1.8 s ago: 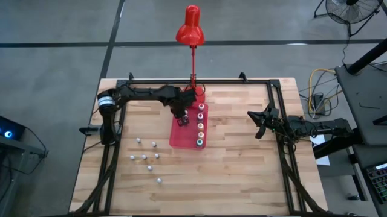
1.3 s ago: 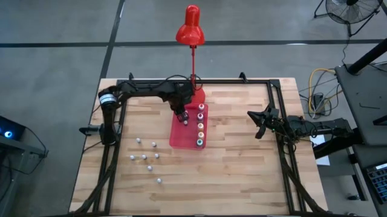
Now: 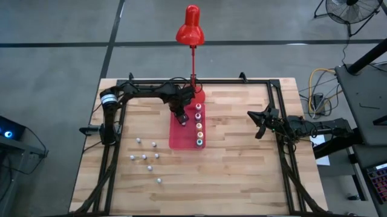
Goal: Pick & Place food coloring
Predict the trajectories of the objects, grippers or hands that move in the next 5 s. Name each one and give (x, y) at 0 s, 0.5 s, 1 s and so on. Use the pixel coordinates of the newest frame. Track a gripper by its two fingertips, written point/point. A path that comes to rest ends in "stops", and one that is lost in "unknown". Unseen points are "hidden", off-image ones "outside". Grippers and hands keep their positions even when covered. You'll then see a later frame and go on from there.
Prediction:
robot's left gripper: (179, 112)/(180, 114) (179, 110)/(180, 112) (178, 106)/(180, 109) (156, 129)/(162, 132) (152, 138)/(158, 140) (153, 142)/(159, 145) (153, 144)/(157, 146) (157, 145)/(158, 146) (159, 138)/(160, 139) (171, 117)/(172, 118) (176, 114)/(177, 115)

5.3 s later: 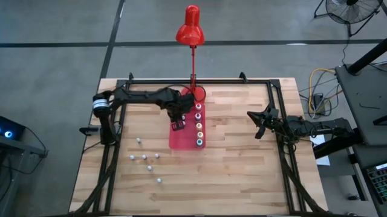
robot's left gripper: (178, 116)/(178, 117) (178, 118)/(179, 119) (179, 118)/(179, 119) (179, 119)/(180, 121) (180, 116)/(180, 119) (179, 117)/(180, 120) (177, 116)/(178, 121) (178, 112)/(179, 117) (161, 132)/(165, 136) (154, 150)/(158, 153) (156, 154)/(160, 157)

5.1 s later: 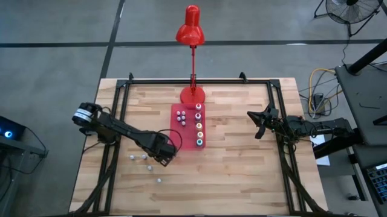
robot's left gripper: (156, 153)/(160, 156) (157, 155)/(161, 158) (158, 156)/(160, 157) (164, 148)/(164, 149) (167, 136)/(168, 138) (175, 126)/(175, 127) (178, 125)/(178, 126) stops

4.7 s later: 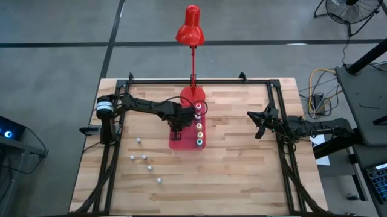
robot's left gripper: (180, 125)/(180, 127) (181, 124)/(181, 127) (180, 123)/(180, 127) (180, 117)/(180, 123) (164, 113)/(168, 119) (143, 126)/(149, 129) (137, 134)/(143, 136) (139, 139)/(144, 141) (139, 140)/(144, 141) (148, 138)/(149, 138) (160, 127)/(162, 128)

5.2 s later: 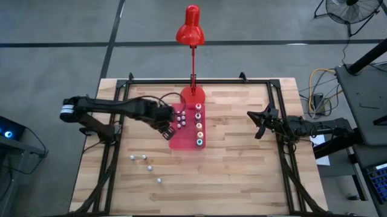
robot's left gripper: (166, 125)/(167, 126) (180, 127)/(181, 128) (182, 130)/(182, 131) (184, 129)/(184, 130) (184, 129)/(184, 131) (185, 128)/(185, 131) (185, 125)/(185, 128) (176, 124)/(178, 128) (154, 135)/(160, 139) (140, 144)/(147, 145) (142, 153)/(149, 155)

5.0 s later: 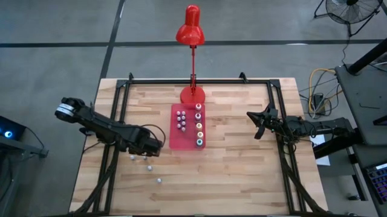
robot's left gripper: (142, 153)/(149, 155) (142, 156)/(149, 157) (143, 157)/(149, 159) (145, 158)/(147, 158) (153, 148)/(154, 149) (164, 128)/(165, 128) (175, 127)/(176, 128) (178, 133)/(178, 134) (178, 132)/(179, 133) (178, 130)/(179, 133) (178, 125)/(180, 132)

